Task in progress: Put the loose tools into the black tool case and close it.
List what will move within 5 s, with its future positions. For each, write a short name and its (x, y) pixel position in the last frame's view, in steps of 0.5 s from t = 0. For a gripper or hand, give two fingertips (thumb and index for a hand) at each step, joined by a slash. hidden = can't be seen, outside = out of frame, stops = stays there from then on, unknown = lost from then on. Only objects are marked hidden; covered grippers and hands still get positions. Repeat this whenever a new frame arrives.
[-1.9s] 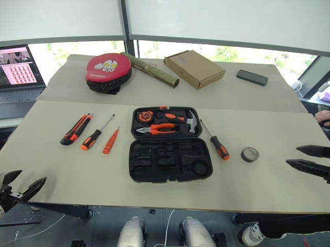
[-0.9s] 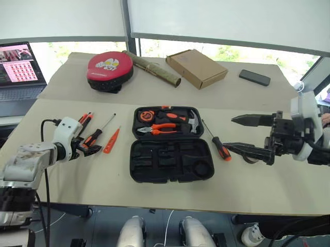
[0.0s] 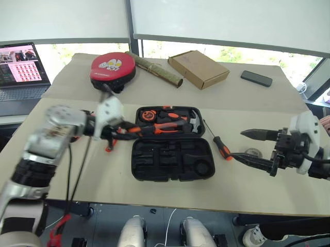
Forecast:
black and orange screwdriver: (148, 128) (159, 143) stops
black and orange screwdriver: (220, 143) (220, 143) (220, 143) (220, 143) (220, 143) (220, 143) (220, 143) (219, 142) (204, 144) (186, 145) (182, 146)
left gripper: (138, 127)/(140, 135) (147, 140)/(148, 147) (152, 132)/(153, 142) (156, 130)/(158, 138) (160, 140)/(159, 142) (164, 122)/(165, 131) (163, 121)/(164, 137) (161, 125)/(162, 149) (155, 130)/(156, 154) (147, 136)/(148, 160) (144, 138)/(146, 161)
right gripper: (240, 133)/(230, 154) (243, 134)/(231, 154) (243, 136)/(230, 156) (242, 137)/(229, 157) (240, 137)/(227, 157) (263, 150)/(246, 167) (253, 150)/(236, 161) (234, 146)/(217, 151) (214, 144)/(205, 150) (195, 143)/(192, 151) (189, 142)/(189, 151)

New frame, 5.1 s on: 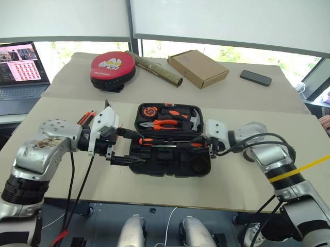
orange voltage tester pen: (114, 139) hidden hidden hidden (111, 139) (113, 139) (112, 137) (115, 138) (131, 143) (147, 148) (154, 150)
left gripper: (144, 137)/(146, 161) (146, 133)/(148, 156) (147, 134)/(148, 157) (144, 136)/(146, 159) (90, 149)/(106, 163) (95, 136)/(113, 144) (109, 133)/(116, 137) (120, 134)/(120, 138) (135, 140)/(135, 144) (151, 145)/(149, 150) (157, 147)/(156, 153)
right gripper: (190, 142)/(190, 151) (183, 137)/(183, 154) (177, 145)/(177, 147) (176, 145)/(176, 148) (198, 134)/(195, 156) (201, 129)/(195, 153) (198, 130)/(190, 155) (198, 136)/(188, 161) (203, 145)/(194, 170) (209, 154)/(199, 178) (210, 154)/(200, 178)

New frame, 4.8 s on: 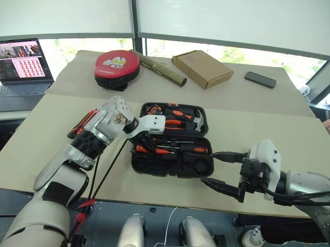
left gripper: (156, 147)/(155, 152) (158, 147)/(157, 153) (153, 138)/(153, 147) (152, 134)/(153, 142) (156, 141)/(156, 143) (156, 147)/(155, 149) (140, 139)/(140, 142) (151, 140)/(150, 142) (156, 143)/(155, 145) stops
right gripper: (210, 155)/(200, 179) (210, 153)/(199, 175) (210, 151)/(199, 173) (210, 150)/(199, 172) (211, 150)/(199, 173) (211, 150)/(200, 172) (206, 142)/(196, 164) (204, 141)/(194, 163) (207, 141)/(196, 163) stops

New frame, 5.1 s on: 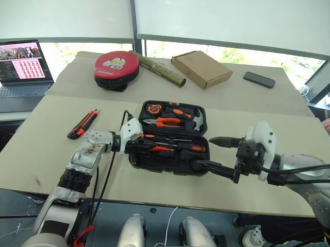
orange and black utility knife: (82, 125) (82, 125) (82, 125) (80, 127) (75, 129) (77, 127) (78, 126) (95, 118) (145, 142) (161, 158) (160, 161)
left gripper: (157, 144)/(156, 146) (157, 144)/(156, 147) (157, 145)/(156, 147) (155, 145)/(154, 147) (98, 148)/(110, 155) (56, 157)/(74, 164) (69, 139)/(79, 144) (92, 120)/(96, 126) (133, 137)/(133, 149) (146, 152)/(145, 163) (149, 153)/(145, 170)
right gripper: (209, 140)/(197, 162) (209, 142)/(197, 163) (208, 143)/(197, 164) (208, 141)/(197, 163) (196, 134)/(188, 157) (189, 132)/(182, 156) (191, 134)/(183, 158) (196, 140)/(188, 165) (204, 153)/(197, 178) (207, 154)/(197, 178) (209, 151)/(197, 175)
hand on the right: (328, 129)/(322, 122) (327, 129)/(322, 122) (327, 129)/(321, 122) (324, 129)/(316, 120) (320, 127)/(312, 117) (322, 128)/(314, 118) (324, 129)/(317, 120) (327, 131)/(321, 123) stops

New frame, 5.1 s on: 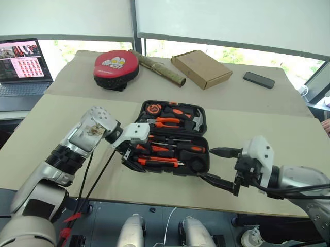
roll of black tape: hidden hidden hidden hidden hidden (253, 155) (241, 153) (215, 152) (197, 162) (196, 164) (196, 164)
left gripper: (150, 152)/(145, 171) (151, 153)/(150, 156) (151, 157)/(149, 160) (153, 157)/(151, 160) (159, 147)/(157, 161) (164, 139)/(162, 162) (163, 140)/(161, 164) (161, 146)/(159, 171) (158, 147)/(157, 172) (160, 146)/(159, 172) (161, 144)/(160, 169)
right gripper: (209, 151)/(197, 174) (207, 150)/(196, 173) (207, 151)/(196, 174) (210, 153)/(199, 175) (243, 156)/(229, 172) (263, 155)/(246, 166) (243, 153)/(234, 159) (213, 153)/(210, 157) (196, 162)/(193, 169) (194, 156)/(190, 177) (194, 160)/(191, 175)

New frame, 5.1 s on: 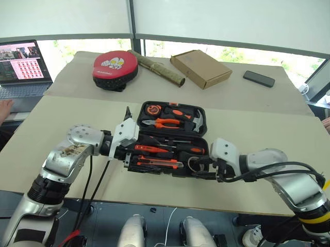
black tool case: (169, 139) (169, 139) (169, 139) (169, 139) (172, 141) (174, 149) (175, 161) (175, 165) (175, 165) (176, 159) (180, 145)
black and orange screwdriver: (160, 139) (160, 139) (160, 139) (160, 139) (162, 141) (163, 149) (163, 160) (163, 165) (163, 165) (164, 161) (167, 153)
black and orange screwdriver: (183, 148) (183, 148) (183, 148) (183, 148) (186, 150) (188, 158) (189, 170) (190, 174) (190, 174) (191, 171) (193, 162)
orange voltage tester pen: (152, 149) (152, 149) (152, 149) (152, 149) (155, 151) (156, 160) (155, 173) (155, 178) (155, 178) (157, 174) (160, 164)
orange and black utility knife: (159, 163) (159, 163) (159, 163) (159, 163) (162, 165) (164, 175) (163, 189) (163, 194) (163, 194) (164, 190) (168, 179)
roll of black tape: (196, 164) (197, 164) (197, 166) (197, 166) (201, 167) (204, 177) (206, 190) (207, 196) (207, 196) (208, 192) (209, 182)
left gripper: (161, 144)/(160, 169) (160, 143)/(160, 168) (159, 142)/(159, 167) (132, 136)/(135, 150) (131, 140)/(132, 143) (129, 147)/(131, 152) (121, 153)/(124, 162) (127, 139)/(132, 146) (143, 135)/(143, 138) (142, 132)/(142, 135) (144, 122)/(143, 126)
right gripper: (194, 162)/(192, 174) (195, 165)/(195, 174) (197, 167)/(196, 178) (218, 147)/(214, 152) (217, 147)/(216, 150) (221, 154)/(220, 159) (234, 163)/(230, 172) (226, 149)/(220, 156) (208, 142)/(207, 145) (212, 140)/(211, 142) (219, 131)/(218, 134)
hand on the left: (0, 103)/(5, 100) (0, 104)/(6, 101) (0, 104)/(6, 102) (0, 103)/(4, 101) (0, 102)/(6, 98) (1, 103)/(9, 99) (2, 106)/(11, 101) (3, 107)/(14, 101) (2, 107)/(13, 102) stops

